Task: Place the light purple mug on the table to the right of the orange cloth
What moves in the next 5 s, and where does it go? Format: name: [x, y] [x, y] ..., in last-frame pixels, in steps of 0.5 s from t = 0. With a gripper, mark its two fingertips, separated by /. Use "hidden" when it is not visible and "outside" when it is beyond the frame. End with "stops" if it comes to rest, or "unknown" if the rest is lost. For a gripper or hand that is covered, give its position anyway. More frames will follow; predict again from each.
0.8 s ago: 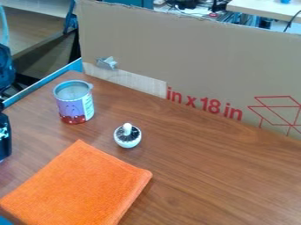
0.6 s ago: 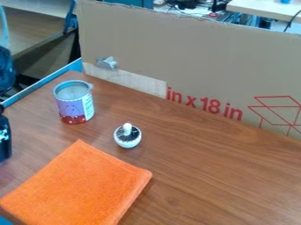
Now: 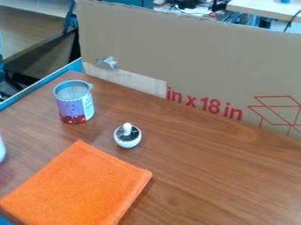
light purple mug: [0, 149] [0, 149] [0, 149] hidden [0, 145] [47, 121] [103, 131] [154, 151] [182, 165] [177, 167] [177, 169]
black robot gripper: outside outside [0, 160]/[0, 143] [0, 161]/[0, 150] [1, 151]/[0, 143] [54, 129]/[50, 121] [113, 141]/[108, 132] [165, 164]/[160, 155] [195, 182]/[187, 169] [182, 181]/[167, 160] [156, 154]/[132, 128]

